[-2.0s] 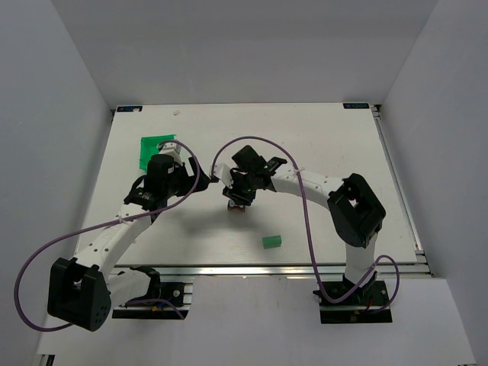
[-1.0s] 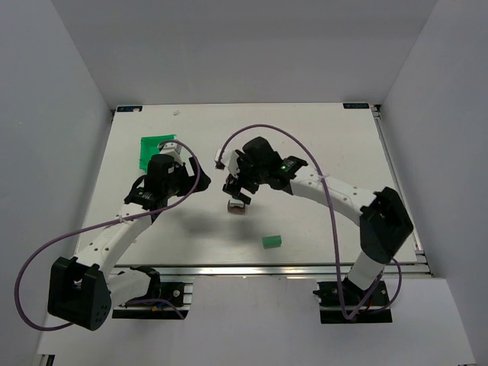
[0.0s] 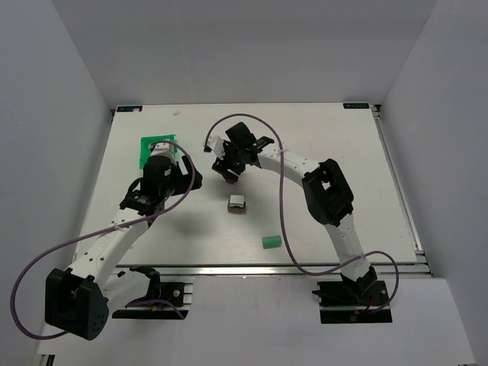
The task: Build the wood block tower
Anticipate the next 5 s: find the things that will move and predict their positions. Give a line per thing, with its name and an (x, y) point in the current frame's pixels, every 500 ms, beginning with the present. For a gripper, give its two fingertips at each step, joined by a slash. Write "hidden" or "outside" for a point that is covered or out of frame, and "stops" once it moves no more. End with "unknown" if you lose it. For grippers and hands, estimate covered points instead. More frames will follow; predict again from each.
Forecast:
small brown wooden cube: (230, 180) (230, 180) (228, 176) (226, 170) (226, 170) (230, 178) (228, 172) (227, 161) (228, 139) (245, 171) (250, 197)
robot's left gripper: (177, 181)/(200, 176) (177, 182)/(200, 177) (177, 182)/(200, 177) (182, 182)/(204, 178) (199, 177)/(217, 182) (208, 180)/(223, 193) (213, 167)/(228, 178) (218, 162)/(234, 177) (185, 170)/(205, 173) (176, 170)/(197, 169) (178, 175)/(200, 172)
robot's right gripper: (225, 178)/(230, 163) (227, 184)/(231, 170) (230, 182)/(232, 175) (226, 177)/(227, 171) (232, 185)/(229, 179) (230, 179)/(230, 182) (227, 167)/(226, 172) (226, 167)/(225, 168) (220, 134)/(223, 127) (249, 179)/(247, 170) (247, 198)/(244, 190)

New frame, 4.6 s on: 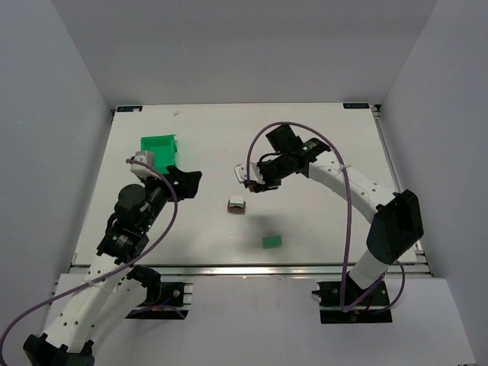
small brown wooden cube: (252, 188) (249, 200) (247, 204) (245, 203) hidden hidden hidden hidden hidden hidden (236, 198)
robot's left gripper: (178, 173)/(199, 171) (182, 176)/(204, 175) (190, 179)/(211, 183) (192, 181)/(213, 189) (194, 182)/(214, 192) (196, 183)/(215, 195) (197, 184)/(216, 196) (198, 184)/(217, 197) (197, 183)/(216, 196) (179, 182)/(201, 183) (169, 185)/(191, 177)
robot's right gripper: (253, 191)/(250, 182) (249, 205)/(245, 198) (250, 197)/(243, 192) (251, 198)/(244, 194) (248, 201)/(241, 197) (245, 202)/(237, 198) (241, 201)/(233, 197) (239, 200)/(230, 195) (240, 201)/(225, 193) (234, 194)/(220, 171) (224, 193)/(231, 171)

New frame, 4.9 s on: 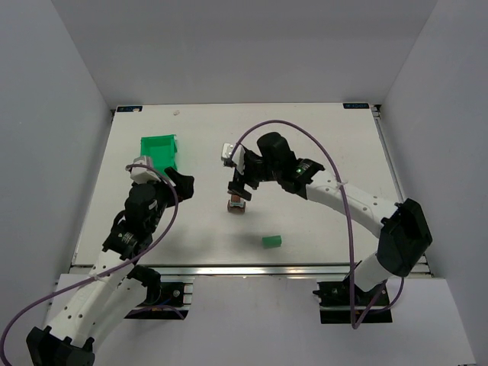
robot's right gripper: (227, 191)/(232, 167) (229, 201)/(237, 181) (231, 201)/(237, 182) (233, 203)/(238, 186) (232, 201)/(237, 187) (232, 201)/(235, 189) (234, 203)/(237, 194) stops

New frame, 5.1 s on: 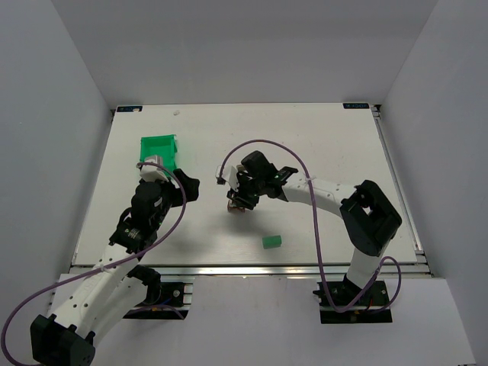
robot's right gripper: (237, 205)/(238, 197) (236, 207)/(239, 196) (236, 209)/(239, 195) (235, 211)/(239, 192) (233, 210)/(238, 188) (233, 209)/(237, 192) (234, 206)/(236, 196) (234, 207)/(236, 196) (231, 206)/(235, 184) (236, 183)/(251, 163) (257, 198)/(278, 188)

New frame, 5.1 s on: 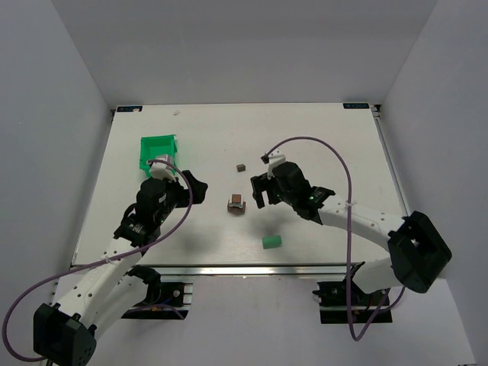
green cylinder block: (271, 242) (271, 242) (271, 242) (271, 242) (271, 242) (271, 242) (271, 241) (269, 237) (259, 215) (248, 204) (242, 199)
robot's left gripper: (184, 187)/(205, 184) (184, 186)/(206, 184) (184, 186)/(206, 184) (184, 186)/(206, 184) (184, 186)/(206, 184) (187, 187)/(208, 185) (189, 187)/(210, 187) (193, 187)/(213, 189) (223, 186)/(236, 194) (234, 191)/(243, 198) (236, 195)/(242, 199)
robot's right gripper: (254, 195)/(274, 185) (243, 188)/(263, 178) (240, 190)/(259, 180) (240, 191)/(259, 181) (248, 179)/(269, 170) (263, 227)/(276, 209) (271, 252)/(276, 231) (270, 242)/(272, 235) (259, 218)/(263, 210) (241, 207)/(243, 198) (238, 204)/(240, 195)

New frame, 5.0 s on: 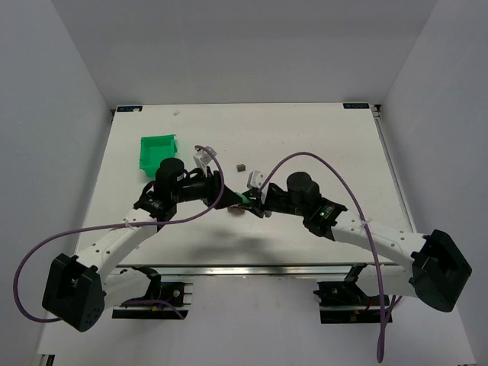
green cylinder block: (242, 199) (242, 200) (230, 175) (232, 182) (237, 189) (238, 194) stops
robot's left gripper: (235, 195)/(242, 199) (238, 197)/(242, 200) (223, 173)/(230, 174) (227, 178)/(236, 179) (234, 188)/(243, 190) (232, 189)/(241, 191) stops
robot's right gripper: (238, 204)/(240, 195) (239, 205)/(243, 192) (259, 194)/(278, 176) (292, 196)/(316, 188) (297, 200)/(321, 192) (296, 201)/(321, 192) stops

